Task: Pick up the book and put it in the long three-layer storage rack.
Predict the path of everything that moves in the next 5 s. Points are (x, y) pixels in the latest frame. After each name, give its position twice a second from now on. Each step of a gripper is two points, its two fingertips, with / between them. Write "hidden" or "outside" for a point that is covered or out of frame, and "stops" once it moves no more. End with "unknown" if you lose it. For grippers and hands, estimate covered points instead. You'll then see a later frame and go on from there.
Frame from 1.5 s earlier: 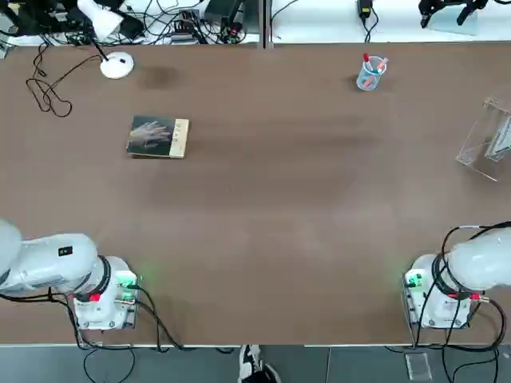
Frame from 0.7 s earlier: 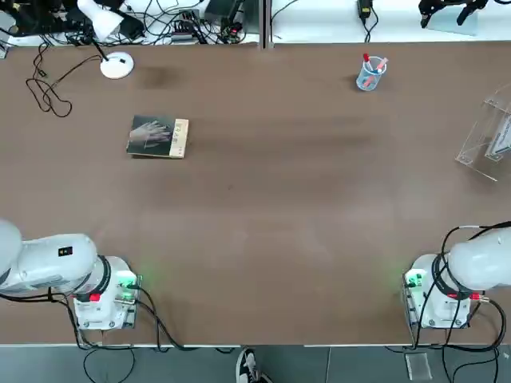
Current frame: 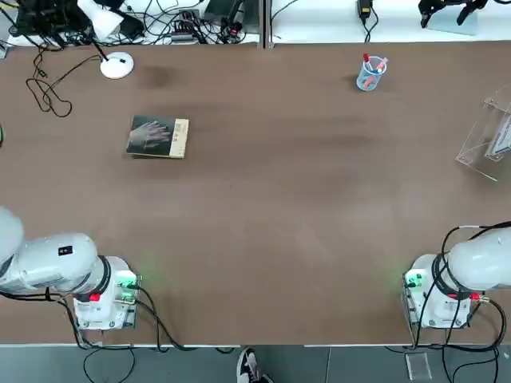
left gripper: (42, 49)/(64, 45) (63, 62)/(84, 59) (83, 76)/(104, 73) (99, 89)/(118, 86) (105, 101)/(122, 97) (111, 112)/(124, 108) (114, 122)/(124, 119) (116, 126)/(122, 123) (117, 126)/(120, 121) (124, 130)/(125, 121) (128, 132)/(128, 122)

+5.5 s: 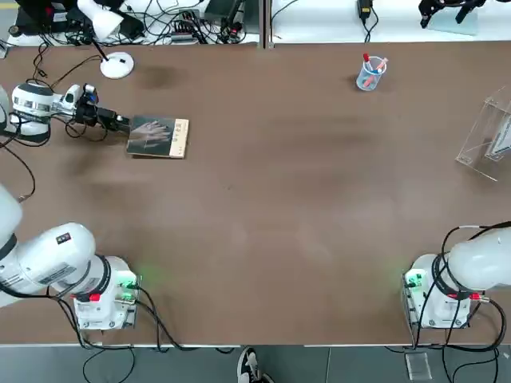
left gripper: (129, 132)/(129, 121) (131, 131)/(132, 121) (133, 130)/(133, 120) (135, 131)/(136, 120) (136, 131)/(137, 120) (137, 131)/(137, 120) (140, 130)/(141, 119) (141, 130)/(142, 119) (143, 130)/(143, 120) (144, 130)/(145, 121) (146, 128)/(147, 124)

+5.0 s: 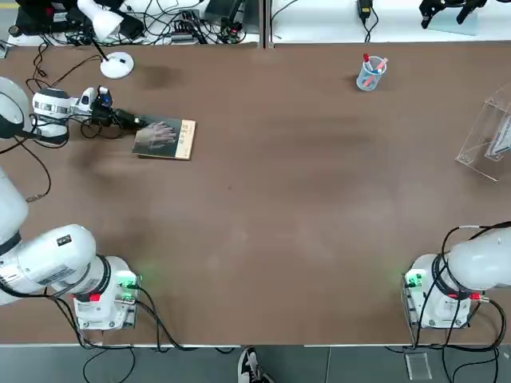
dark green book with cream stripe: (164, 137) (164, 138) (164, 134) (164, 131) (166, 125) (180, 110) (194, 95) (214, 82) (237, 72) (257, 67) (272, 67)
left gripper: (146, 128)/(147, 124) (146, 128)/(147, 124) (146, 123)/(147, 119) (146, 119)/(146, 115) (148, 112)/(149, 108) (161, 97)/(161, 93) (173, 81)/(174, 77) (193, 69)/(193, 65) (214, 60)/(215, 56) (233, 56)/(234, 52) (248, 57)/(249, 53)

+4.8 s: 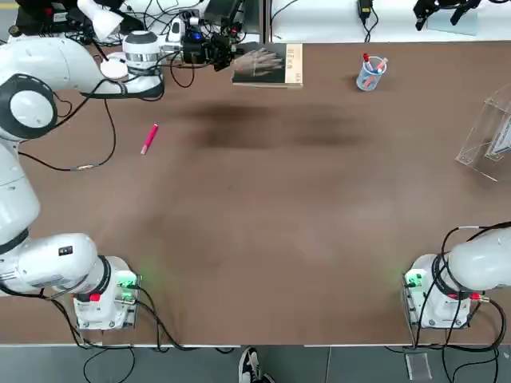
dark green book with cream stripe: (267, 65) (280, 69) (292, 73) (302, 73) (306, 70) (309, 70) stops
left gripper: (244, 55)/(244, 51) (255, 59)/(256, 55) (266, 63)/(267, 59) (275, 64)/(275, 60) (278, 62)/(279, 58) (281, 62)/(281, 58) (282, 61)/(282, 57) stops
right gripper: (418, 30)/(454, 24) (413, 28)/(447, 24) (407, 26)/(441, 25) (405, 24)/(434, 28) (405, 23)/(426, 36) (399, 26)/(409, 49) (385, 39)/(392, 67) (377, 45)/(378, 74) (364, 47)/(364, 74) (357, 53)/(357, 80) (350, 60)/(350, 87)

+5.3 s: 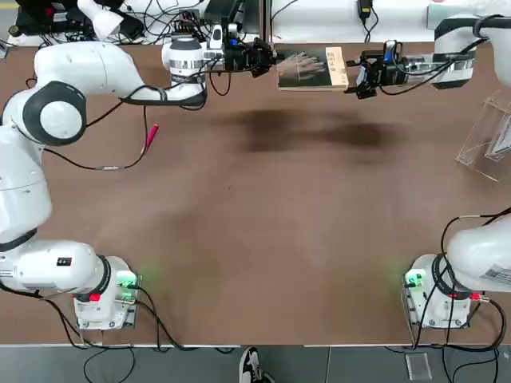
dark green book with cream stripe: (312, 69) (312, 68) (314, 68) (315, 68) (315, 68) (316, 68) (318, 67) (327, 69) (346, 67) (370, 65) (396, 64)
left gripper: (284, 61)/(285, 57) (285, 60)/(285, 56) (286, 59)/(287, 55) (287, 59)/(287, 55) (287, 59)/(287, 55) (286, 60)/(287, 53) (285, 62)/(287, 51) (284, 64)/(286, 46) (280, 62)/(284, 42) (270, 57)/(276, 40) (255, 51)/(265, 38)
right gripper: (347, 64)/(344, 92) (341, 66)/(338, 94) (335, 69)/(331, 96) (332, 71)/(328, 96) (333, 76)/(328, 95) (334, 78)/(330, 92) (336, 79)/(333, 88) (345, 78)/(343, 84) (364, 74)/(362, 79) (388, 68)/(388, 73) (413, 62)/(414, 68)

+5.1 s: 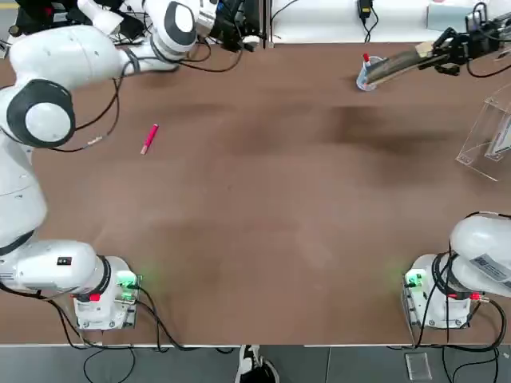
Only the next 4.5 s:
dark green book with cream stripe: (401, 64) (430, 71) (454, 71) (482, 76) (493, 85) (496, 91) (498, 97) (500, 102) (502, 108) (502, 111)
left gripper: (252, 49)/(263, 37) (232, 43)/(241, 31) (200, 41)/(211, 27) (171, 38)/(184, 26) (145, 42)/(164, 29) (134, 43)/(154, 31) (125, 42)/(146, 32) (117, 41)/(139, 34) (94, 42)/(115, 35) (79, 44)/(100, 35)
right gripper: (418, 61)/(419, 67) (445, 69)/(447, 74) (468, 69)/(471, 74) (497, 73)/(500, 79) outside outside outside outside outside outside

